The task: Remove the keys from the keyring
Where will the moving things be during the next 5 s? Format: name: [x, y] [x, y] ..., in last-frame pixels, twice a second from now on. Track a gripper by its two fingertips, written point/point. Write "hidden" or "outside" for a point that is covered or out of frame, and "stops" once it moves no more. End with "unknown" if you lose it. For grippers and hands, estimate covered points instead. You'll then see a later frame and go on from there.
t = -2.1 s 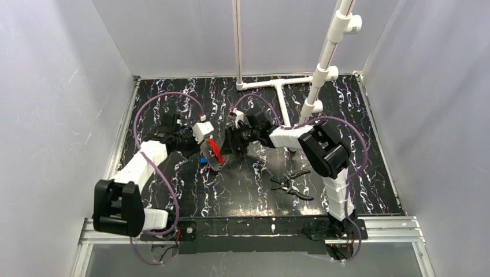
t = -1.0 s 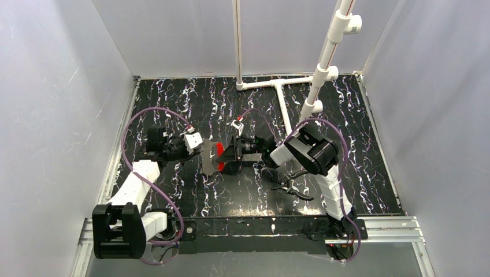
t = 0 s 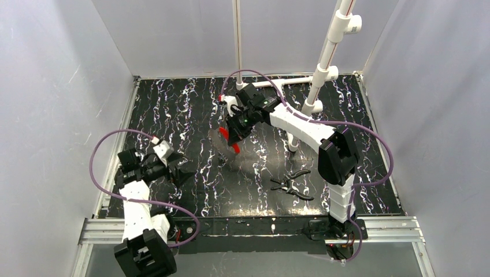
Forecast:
metal keyring holder with red handle: [225, 142] [228, 142] [228, 139] [228, 136] [228, 135] [229, 134] [229, 146] [223, 160] [214, 170] stops
robot's left gripper: [184, 155]/[195, 170] [195, 148]/[204, 165] [213, 145]/[220, 164] [223, 148]/[226, 159] [226, 147]/[228, 152] [223, 146]/[223, 146] [211, 154]/[211, 154] [205, 160]/[205, 160] [205, 156]/[205, 156] [209, 157]/[209, 157] [210, 154]/[210, 154]
robot's right gripper: [229, 144]/[230, 144] [233, 145]/[234, 145] [234, 139]/[234, 138] [233, 137]/[234, 137] [233, 136]/[233, 136] [235, 132]/[235, 131] [232, 147]/[232, 147] [229, 157]/[230, 156] [233, 166]/[237, 163] [229, 159]/[232, 154] [225, 155]/[227, 150]

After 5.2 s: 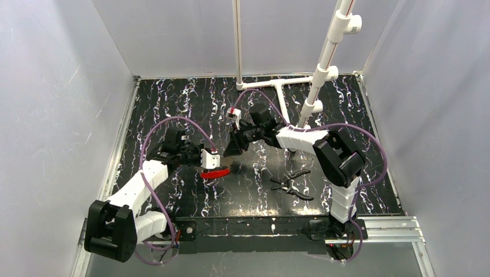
robot's right gripper: [223, 155]/[225, 151] [215, 158]/[217, 154] [212, 158]/[214, 156] [213, 155]/[215, 154] [209, 156]/[211, 155] [210, 158]/[210, 158] [213, 157]/[213, 157] [217, 160]/[217, 160] [219, 165]/[220, 157] [215, 159]/[216, 150] [217, 160]/[217, 152]

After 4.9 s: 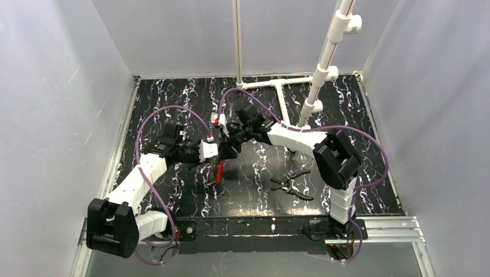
robot's left gripper: [211, 161]/[211, 161] [212, 161]/[212, 161] [211, 160]/[211, 160] [210, 160]/[210, 160] [210, 161]/[210, 161] [210, 161]/[210, 161] [208, 164]/[208, 164] [204, 167]/[204, 167] [206, 165]/[206, 165] [216, 170]/[216, 170] [214, 166]/[214, 166]
robot's right gripper: [218, 160]/[218, 151] [215, 161]/[215, 153] [215, 159]/[215, 159] [222, 161]/[222, 161] [216, 157]/[217, 153] [214, 165]/[214, 158] [226, 152]/[228, 145] [232, 154]/[234, 148] [231, 155]/[233, 148] [228, 157]/[229, 149] [229, 150]/[231, 142]

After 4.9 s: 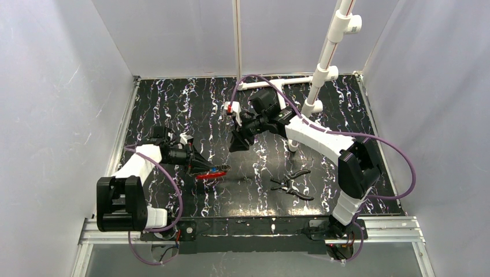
metal keyring holder with red handle: [212, 172] [211, 168] [211, 163] [213, 165] [208, 162] [209, 162] [212, 160] [215, 162] [214, 162] stops
key with blue head: [213, 169] [213, 164] [212, 156] [213, 155] [213, 155] [214, 154] [216, 155] [216, 155] [216, 155] [215, 154] [211, 157]
robot's left gripper: [214, 166]/[214, 166] [213, 162]/[213, 162] [212, 155]/[212, 155] [212, 154]/[212, 154] [214, 155]/[214, 155] [214, 153]/[214, 153] [216, 154]/[216, 154] [216, 154]/[216, 154] [216, 154]/[216, 154] [215, 152]/[215, 152] [209, 158]/[209, 158]
robot's right gripper: [229, 151]/[231, 143] [226, 152]/[227, 145] [222, 152]/[223, 145] [215, 156]/[216, 148] [213, 161]/[213, 152] [212, 158]/[211, 151] [213, 156]/[212, 147] [212, 154]/[212, 148] [212, 152]/[212, 151] [212, 148]/[212, 148] [211, 147]/[211, 147]

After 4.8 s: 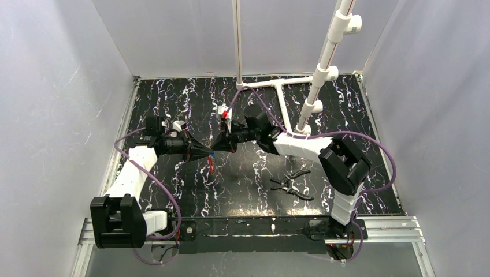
metal keyring holder with red handle: [211, 161] [211, 163] [210, 163] [209, 162] [204, 162] [206, 157] [215, 151] [218, 153] [221, 154] [224, 155] [221, 158]
key with blue head: [211, 155] [210, 160] [208, 163] [206, 162] [201, 162] [199, 159] [203, 153] [209, 152] [212, 153] stops
robot's left gripper: [213, 152]/[213, 152] [208, 159]/[208, 159] [209, 160]/[209, 160] [207, 160]/[207, 160] [204, 160]/[204, 160] [201, 153]/[201, 153] [208, 151]/[208, 151] [216, 146]/[216, 146] [219, 150]/[219, 150] stops
robot's right gripper: [211, 147]/[211, 147] [211, 147]/[211, 147] [214, 151]/[214, 151] [220, 147]/[220, 147] [221, 150]/[224, 138] [233, 131]/[243, 113] [241, 129]/[248, 107] [226, 136]/[230, 121] [227, 152]/[229, 137] [223, 152]/[224, 140] [220, 153]/[222, 142]

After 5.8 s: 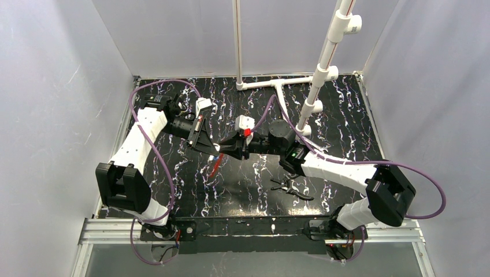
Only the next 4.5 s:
metal keyring holder with red handle: [217, 163] [217, 159] [220, 155] [223, 152] [224, 152] [225, 157] [225, 162] stops
robot's left gripper: [219, 152]/[219, 152] [213, 146]/[213, 146] [215, 147]/[215, 147] [215, 147]/[215, 147] [213, 148]/[213, 145] [198, 143]/[201, 150] [213, 147]/[212, 152] [218, 152]/[217, 156] [221, 155]/[220, 158] [222, 156]/[222, 156]
robot's right gripper: [218, 150]/[219, 143] [218, 144]/[218, 144] [221, 145]/[221, 145] [222, 146]/[222, 146] [222, 147]/[222, 147] [223, 152]/[223, 152] [224, 155]/[224, 155] stops

